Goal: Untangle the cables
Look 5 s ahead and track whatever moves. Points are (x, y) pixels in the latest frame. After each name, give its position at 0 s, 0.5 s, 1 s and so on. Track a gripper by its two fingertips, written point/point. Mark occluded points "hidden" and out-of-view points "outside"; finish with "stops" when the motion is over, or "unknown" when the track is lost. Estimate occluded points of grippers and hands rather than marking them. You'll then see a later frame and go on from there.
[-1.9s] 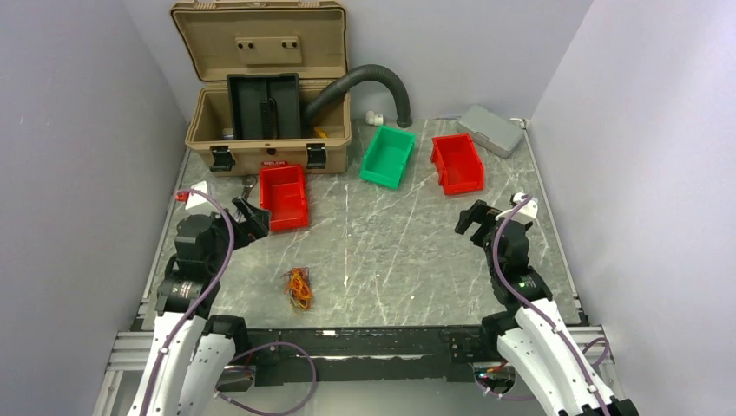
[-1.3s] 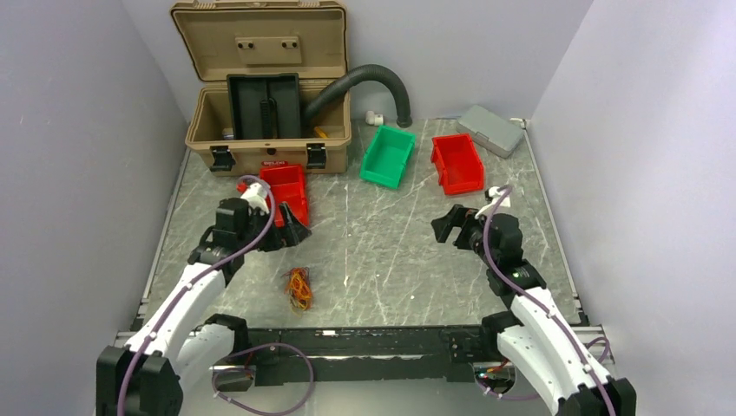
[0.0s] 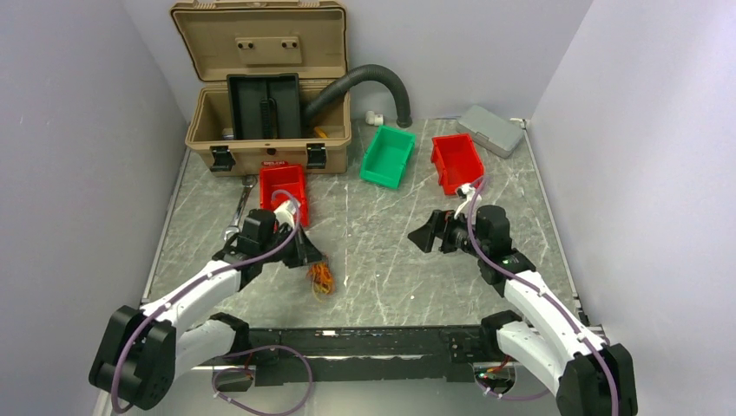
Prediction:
tangled cable bundle: (320, 276) (358, 250) (369, 250) (367, 252) (370, 254) (387, 240) (384, 237) (405, 251) stops
orange cable: (321, 277) (358, 250) (369, 250) (367, 252) (370, 254) (384, 240) (379, 237) (403, 254) stops
yellow cable: (321, 278) (358, 251) (369, 252) (367, 254) (370, 255) (383, 241) (377, 238) (402, 256) (399, 260) stops
robot's left gripper: (325, 258)/(325, 258) (362, 231)/(362, 231) (373, 231)/(373, 231) (373, 234)/(373, 234) (378, 235)/(378, 235) (355, 229)/(355, 229) (323, 237)/(325, 237) (332, 236)/(357, 244) (384, 237)/(402, 248) (394, 246)/(394, 246) (391, 248)/(391, 248)
robot's right gripper: (409, 235)/(431, 231) (401, 239)/(420, 234) (384, 245)/(400, 236) (381, 232)/(393, 231) (378, 240)/(379, 240) (439, 224)/(439, 224) (444, 223)/(445, 223) (418, 219)/(418, 219) (414, 212)/(415, 212) (411, 211)/(439, 215) (418, 253)/(436, 256)

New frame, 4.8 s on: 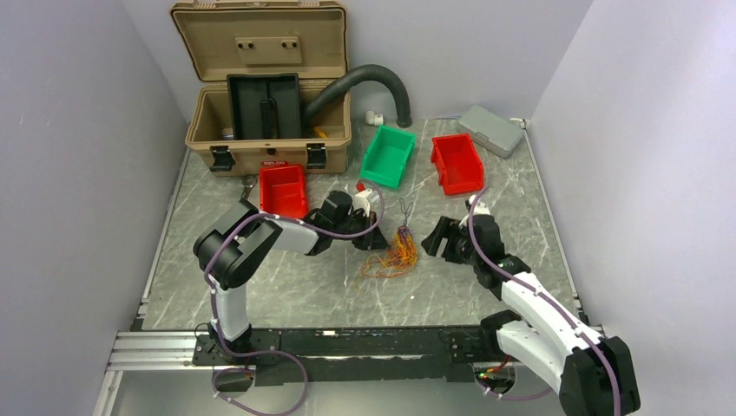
tangled cable bundle: (400, 251) (397, 250) (398, 249) (432, 237) (417, 235) (399, 236) (403, 238) (406, 238) (394, 240) (378, 244) (376, 244)
orange cable: (399, 255) (396, 255) (396, 254) (429, 241) (415, 239) (398, 241) (402, 241) (405, 239) (394, 241) (378, 245) (376, 245)
yellow cable: (397, 259) (393, 259) (392, 258) (424, 244) (411, 243) (394, 246) (396, 245) (396, 241) (386, 244) (374, 250) (372, 251)
robot's left gripper: (390, 247)/(390, 247) (390, 248)/(391, 249) (399, 245)/(405, 247) (375, 237)/(375, 237) (368, 236)/(386, 241) (395, 234)/(410, 238) (383, 239)/(383, 239) (356, 234)/(356, 234) (341, 235)/(345, 235) (360, 224)/(379, 233) (384, 246)/(385, 246)
robot's right gripper: (423, 242)/(445, 247) (410, 257)/(419, 258) (409, 254)/(410, 254) (447, 236)/(448, 237) (427, 236)/(427, 236) (411, 234)/(412, 234) (435, 243)/(436, 244) (453, 238)/(453, 238) (430, 234)/(450, 240) (417, 237)/(436, 240) (411, 246)/(429, 248)

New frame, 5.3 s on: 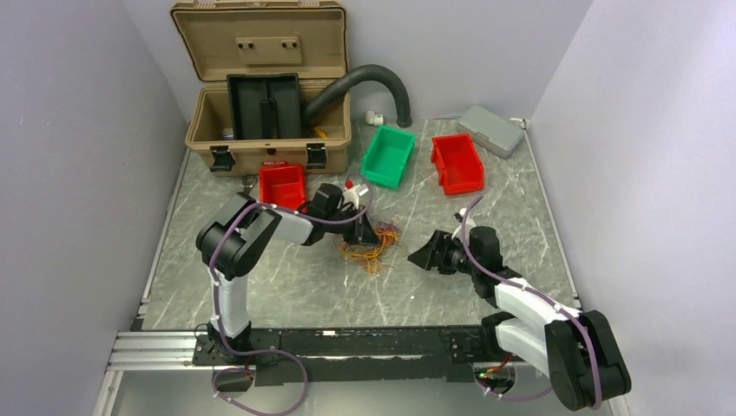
tangled cable bundle: (375, 244) (389, 242) (376, 238) (360, 239) (361, 250) (371, 248) (380, 237) (386, 233) (374, 238) (369, 238) (366, 239)
orange cable: (375, 246) (389, 245) (376, 239) (360, 239) (362, 247) (372, 244) (382, 234) (388, 233) (378, 236) stops
yellow cable: (371, 252) (385, 252) (373, 246) (360, 246) (357, 256) (368, 255) (380, 244) (387, 237) (374, 242) (370, 242) (368, 244)
robot's left gripper: (383, 244)/(383, 244) (396, 242)/(396, 242) (373, 235)/(373, 235) (342, 235)/(343, 235) (356, 238)/(356, 238) (372, 243)/(372, 243) (354, 225)/(354, 225) (322, 228)/(322, 228) (333, 234)/(333, 234) (334, 236)/(334, 236) (315, 234)/(315, 234)
robot's right gripper: (409, 257)/(424, 259) (397, 250)/(406, 249) (433, 242)/(434, 243) (438, 240)/(459, 251) (383, 253)/(399, 250) (376, 245)/(379, 244) (414, 225)/(414, 225) (448, 229)/(467, 241) (413, 236)/(435, 237) (396, 238)/(418, 238) (435, 234)/(436, 235)

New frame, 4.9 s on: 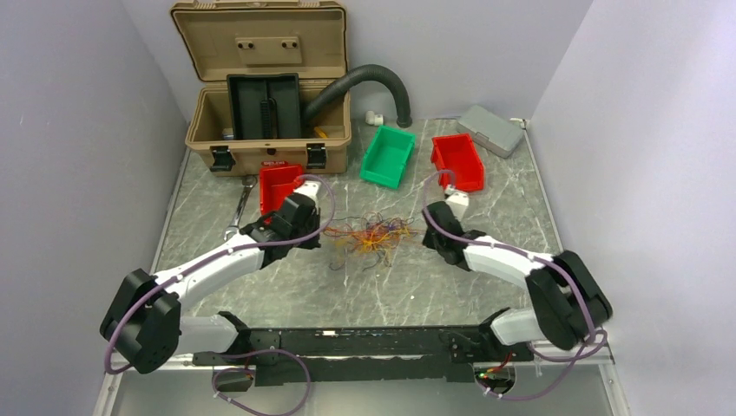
tangled cable bundle: (368, 238) (353, 244) (338, 250) (340, 252) (338, 251) (330, 248) (331, 249) (341, 252) (339, 252) (339, 253) (328, 259)
orange cable: (377, 234) (379, 236) (381, 238) (381, 239) (382, 237) (385, 232) (405, 207) (407, 195) (405, 193) (412, 186) (439, 179)
yellow cable: (369, 242) (359, 252) (350, 261) (354, 260) (350, 256) (340, 247) (346, 257) (356, 255) (354, 254) (355, 258) (346, 260)
robot's left gripper: (318, 235)/(318, 235) (299, 234)/(299, 234) (333, 234)/(333, 234) (335, 234)/(335, 234) (332, 232)/(332, 232) (302, 234)/(302, 234) (282, 239)/(304, 240) (314, 221)/(341, 232) (358, 192)/(380, 209) (359, 231)/(369, 235) (309, 244)/(314, 244)
robot's right gripper: (431, 235)/(432, 235) (472, 226)/(473, 226) (419, 220)/(440, 221) (392, 228)/(421, 227) (392, 236)/(418, 232) (454, 216)/(454, 217) (499, 149)/(499, 149) (463, 122)/(463, 122) (445, 119)/(446, 119) (482, 106)/(483, 106) (575, 122)/(575, 122)

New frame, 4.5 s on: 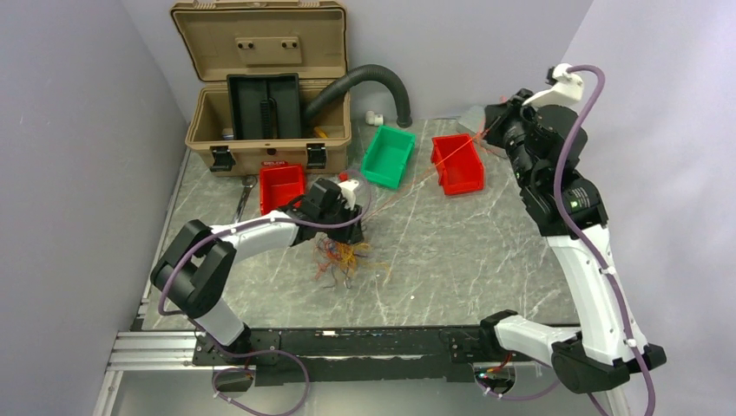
tangled cable bundle: (342, 255) (327, 260) (312, 264) stops
orange cable: (416, 185) (441, 179) (465, 173) (453, 146) (439, 120) (424, 104) (407, 98) (404, 107) (394, 139) (391, 156) (390, 163)
yellow cable: (357, 260) (345, 260) (334, 261) stops
robot's left gripper: (354, 235)/(363, 238) (308, 243)/(313, 243) (300, 235)/(314, 237) (299, 228)/(326, 231) stops
robot's right gripper: (490, 106)/(490, 106) (573, 122)/(573, 122) (515, 129)/(515, 129) (503, 80)/(503, 80) (491, 36)/(491, 36) (450, 6)/(450, 6) (428, 17)/(428, 17) (418, 35)/(418, 35) (401, 103)/(402, 103) (389, 129)/(389, 129) (376, 159)/(385, 158)

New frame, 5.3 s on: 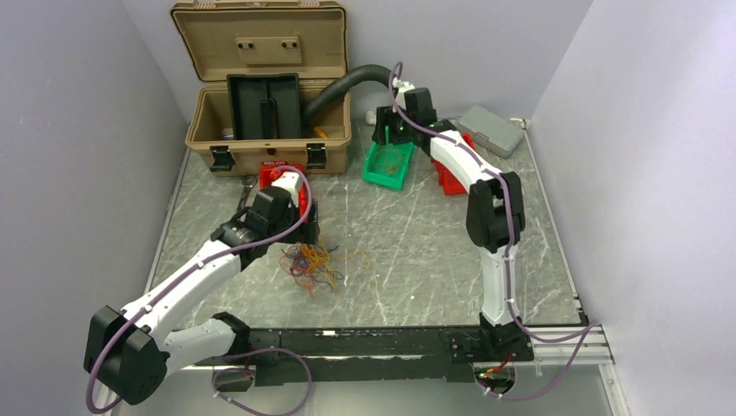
tangled cable bundle: (312, 264) (312, 265) (313, 267) (313, 267) (314, 266) (317, 264) (338, 249) (367, 245) (389, 242) stops
yellow cable: (333, 261) (333, 262) (333, 263) (334, 262) (338, 256) (344, 251) (373, 231) (398, 195) (411, 170) (400, 168) (399, 168)
robot's left gripper: (286, 227)/(318, 230) (288, 245)/(317, 247) (295, 248)/(321, 250) (295, 249)/(322, 251) (298, 251)/(324, 253) (304, 254)/(322, 255) (307, 256)/(307, 256) (281, 240)/(281, 240) (301, 225)/(325, 231) (356, 202)/(376, 219) (368, 199)/(385, 214)
robot's right gripper: (372, 139)/(391, 136) (362, 189)/(381, 183) (351, 245)/(374, 234) (350, 267)/(366, 257) (377, 248)/(377, 247) (383, 247)/(383, 247) (426, 219)/(426, 219) (471, 194)/(472, 194) (436, 175)/(436, 175) (417, 172)/(417, 172) (415, 172)/(415, 172)

